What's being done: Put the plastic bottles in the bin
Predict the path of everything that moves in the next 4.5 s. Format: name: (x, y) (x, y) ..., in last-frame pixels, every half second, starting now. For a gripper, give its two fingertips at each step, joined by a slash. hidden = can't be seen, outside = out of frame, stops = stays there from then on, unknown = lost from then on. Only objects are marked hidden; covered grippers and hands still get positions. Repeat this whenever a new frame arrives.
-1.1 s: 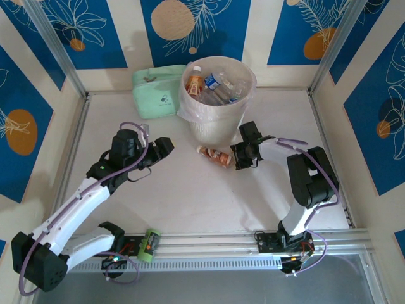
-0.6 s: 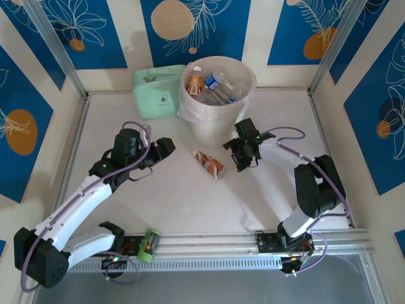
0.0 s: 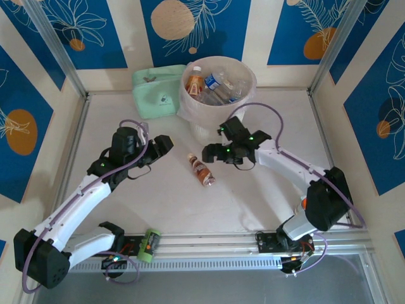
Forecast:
brown plastic bottle: (201, 170) (192, 174) (188, 175) (183, 167) (191, 147) (208, 121) (225, 94) (229, 88) stops
robot's left gripper: (162, 149)/(172, 142) (156, 151)/(166, 143) (154, 155)/(163, 147) (150, 154)/(160, 145) (140, 137)/(150, 127) (140, 136)/(150, 126) (141, 137)/(151, 127) (137, 135)/(151, 125) (115, 135)/(139, 132) (112, 148)/(134, 146)
robot's right gripper: (207, 158)/(227, 159) (189, 177)/(208, 170) (185, 185)/(201, 177) (186, 182)/(197, 177) (187, 125)/(200, 121) (223, 88)/(235, 91) (224, 86)/(245, 92) (226, 98)/(250, 100) (269, 155)/(292, 163) (264, 154)/(286, 156)

